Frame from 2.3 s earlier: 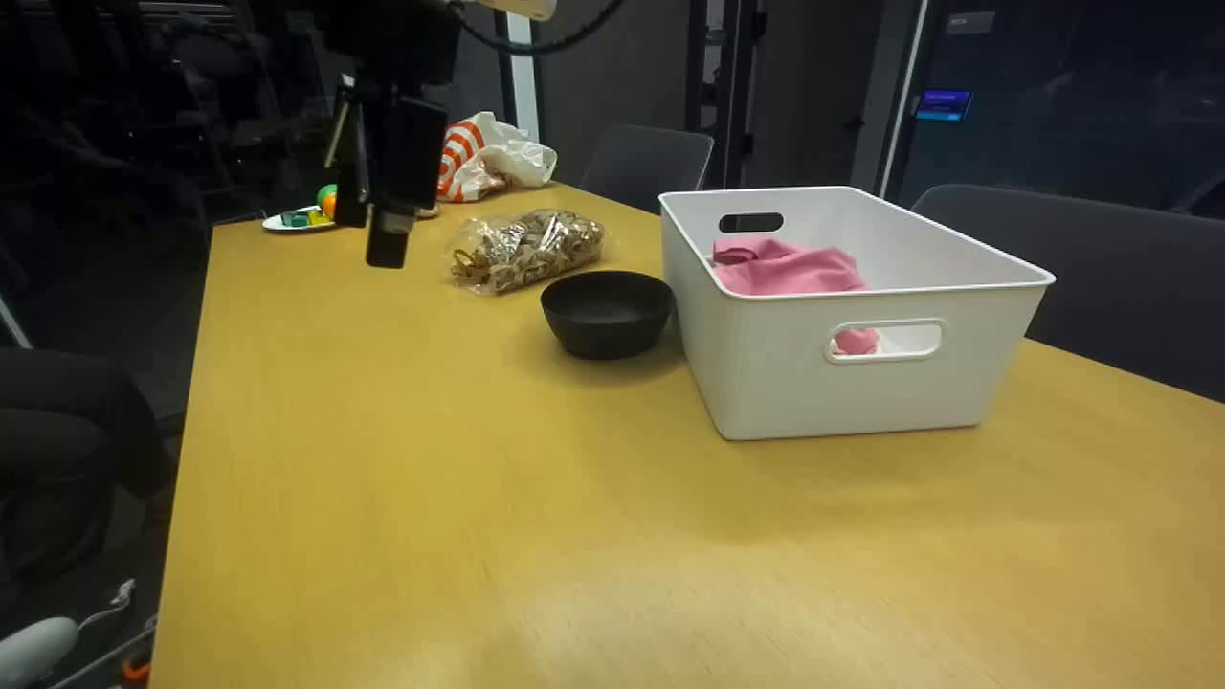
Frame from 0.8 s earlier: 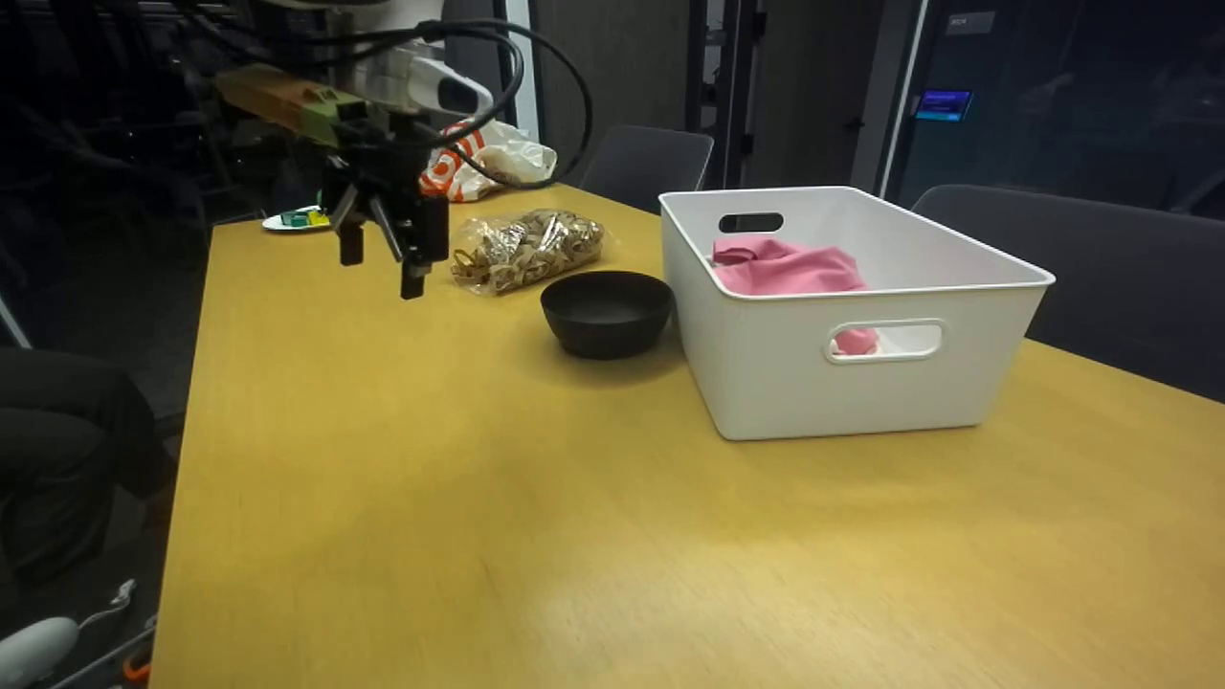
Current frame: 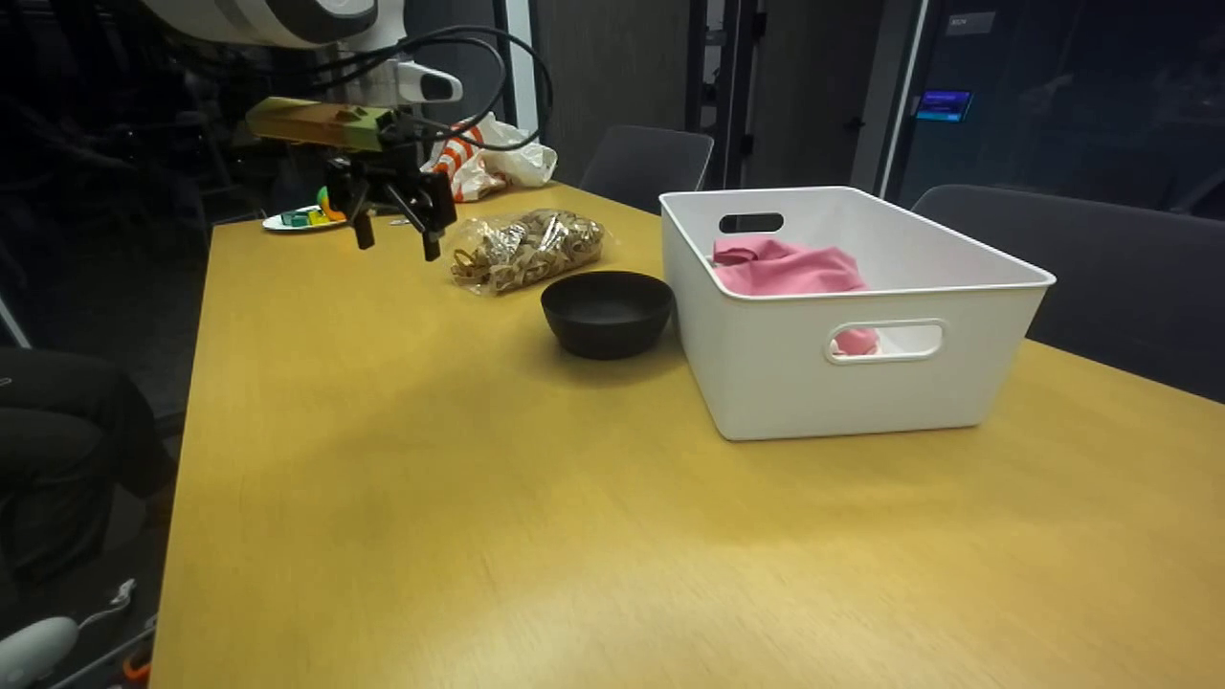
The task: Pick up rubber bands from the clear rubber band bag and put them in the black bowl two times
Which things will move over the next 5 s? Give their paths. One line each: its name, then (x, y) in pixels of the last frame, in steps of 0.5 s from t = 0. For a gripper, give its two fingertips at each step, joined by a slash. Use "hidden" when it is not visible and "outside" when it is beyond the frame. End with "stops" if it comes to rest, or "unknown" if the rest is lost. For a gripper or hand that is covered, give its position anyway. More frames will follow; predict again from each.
gripper: (433, 257)/(371, 247) (419, 265)/(360, 261) (437, 275)/(381, 270) (440, 267)/(385, 261) (474, 268)/(422, 263) (501, 263)/(452, 261) (515, 266)/(467, 269) (518, 260)/(480, 270) (505, 267)/(493, 270) (495, 271)/(489, 272) (474, 268)/(469, 268)

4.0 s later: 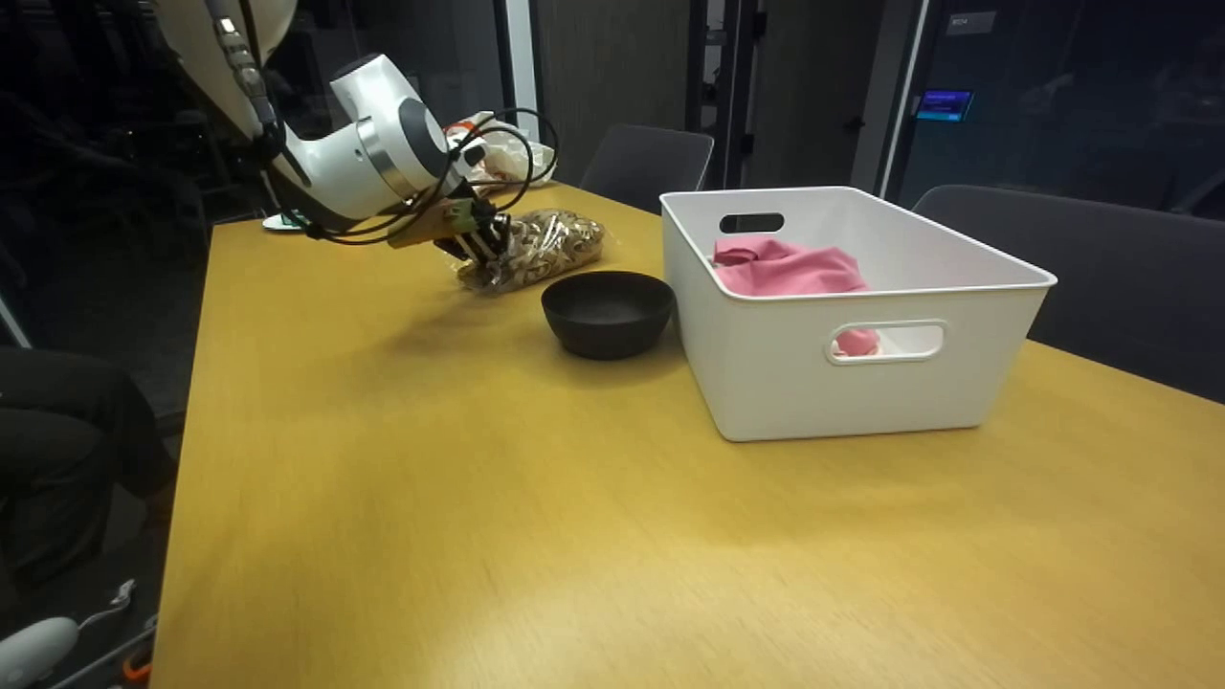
clump of tan rubber bands: (492, 272) (485, 268) (479, 265) (477, 261) (538, 244) (604, 256) (617, 300) stops
gripper: (505, 267)/(493, 270) (495, 271)/(489, 272) (474, 268)/(469, 268) (482, 259)/(475, 258) (545, 240)/(538, 239) (606, 258)/(599, 258) (621, 266)/(589, 263) (575, 247)/(523, 240) (492, 261)/(436, 255) (455, 258)/(396, 254) (463, 263)/(407, 259)

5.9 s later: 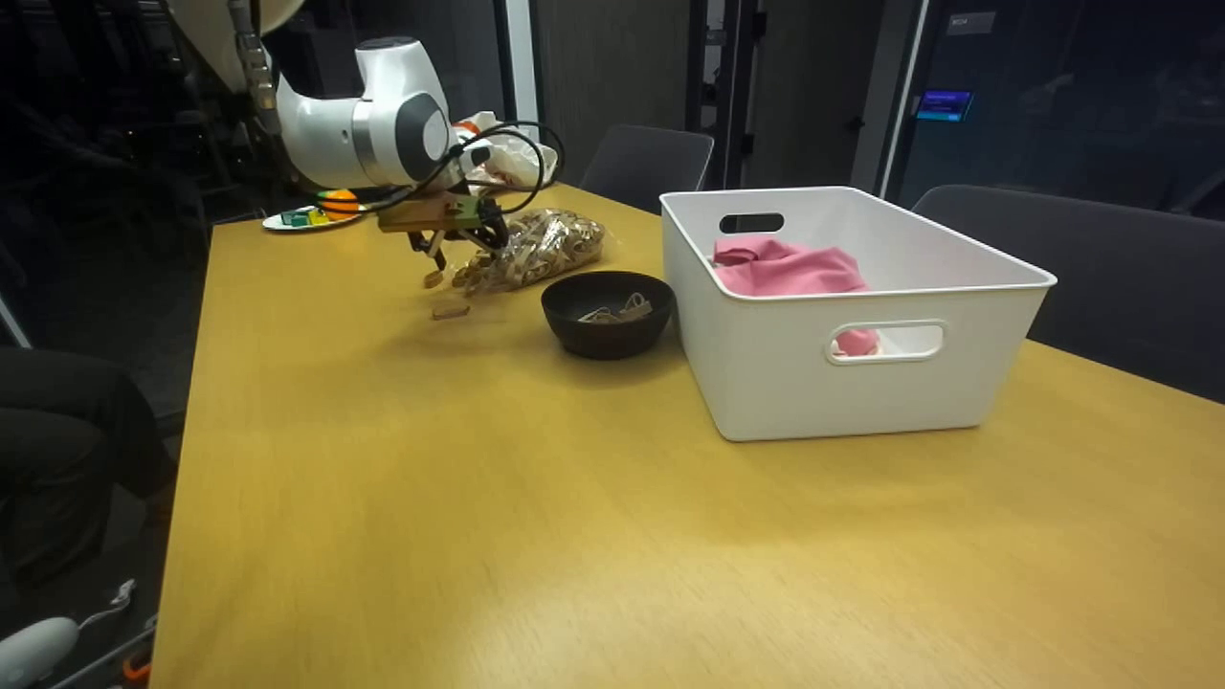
clump of tan rubber bands: (492, 272) (492, 272) (492, 272) (491, 272) (487, 272) (478, 271) (472, 266) (472, 260) (504, 248) (559, 250) (593, 272)
gripper: (496, 263)/(446, 267) (504, 256)/(457, 263) (509, 264)/(463, 270) (510, 267)/(483, 270) (501, 270)/(499, 270) (482, 268)/(479, 268) (477, 262)/(473, 262) (477, 257)/(473, 256) (509, 243)/(504, 242) (572, 245)/(567, 244) (608, 273)/(596, 269)

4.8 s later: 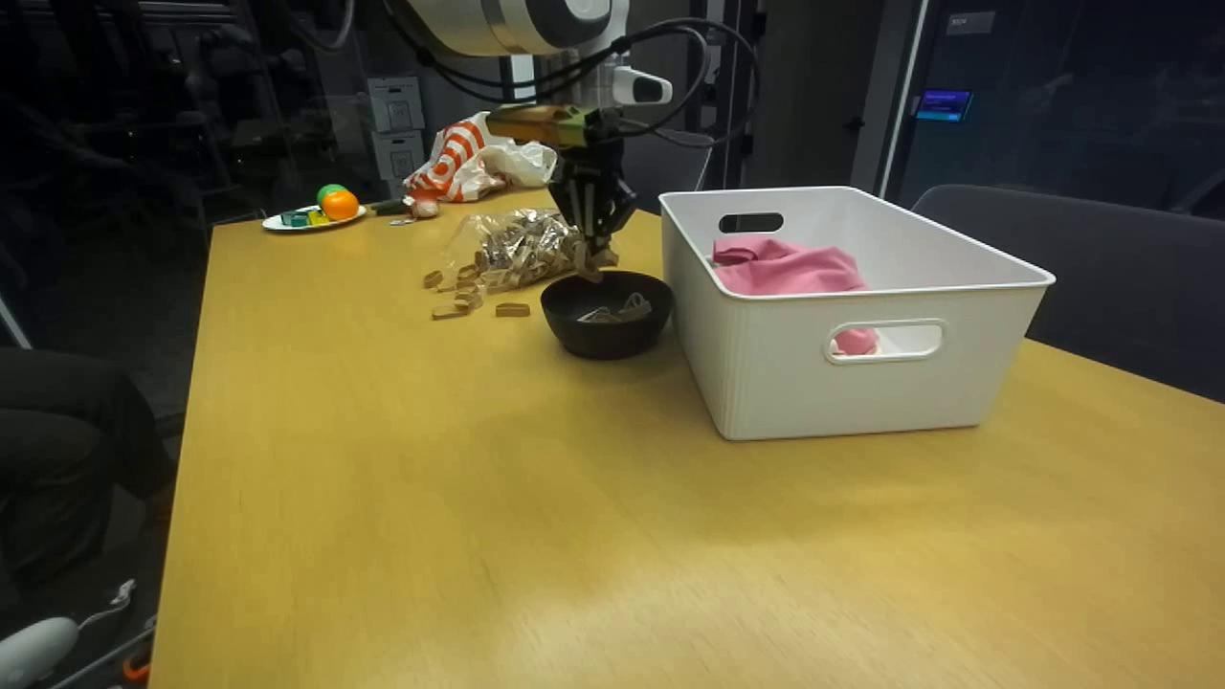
black bowl: (607, 314) (607, 314) (607, 314) (607, 314) (607, 314) (607, 314) (600, 312) (588, 310) stops
clump of tan rubber bands: (591, 262) (595, 286) (599, 311) (599, 314) (599, 314) (599, 314) (593, 311) (580, 306) stops
gripper: (600, 264)/(597, 263) (620, 272)/(590, 263) (600, 257)/(549, 249) (589, 252)/(533, 258) (598, 263)/(542, 274) (602, 285)/(547, 297) (593, 301)/(551, 310) (576, 303)/(564, 305) (576, 301)/(564, 303) (586, 294)/(553, 301) (600, 269)/(547, 285)

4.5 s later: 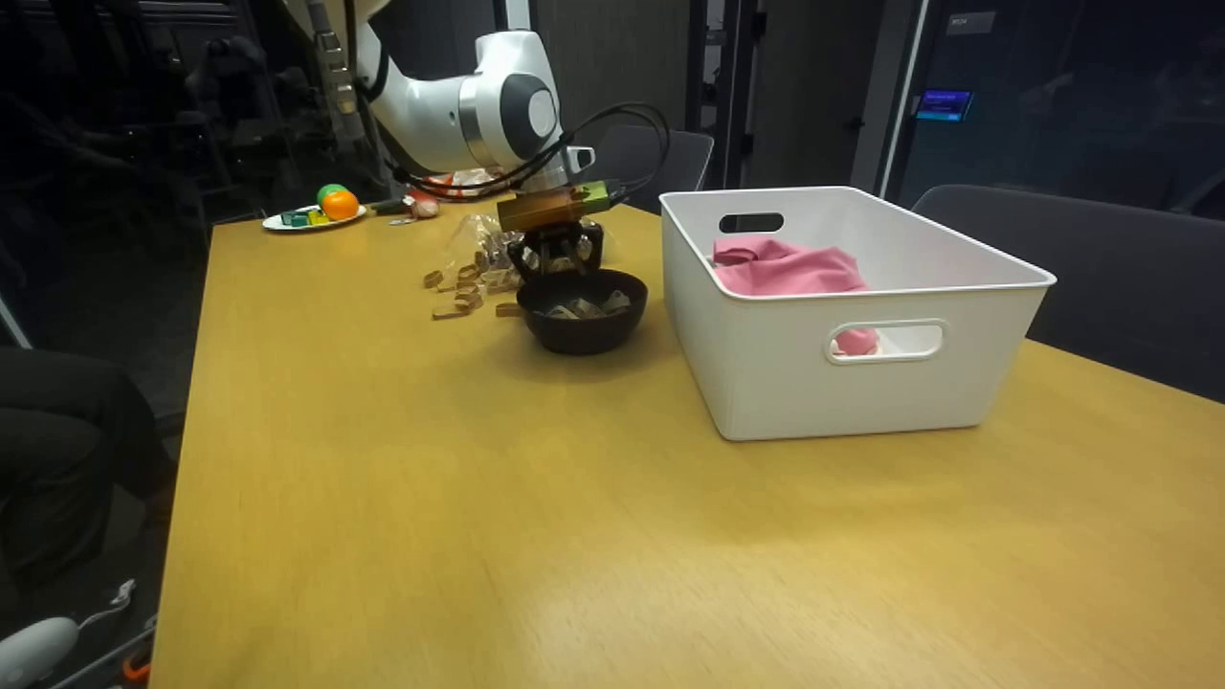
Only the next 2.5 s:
gripper: (585, 295)/(554, 302) (600, 270)/(547, 286) stops

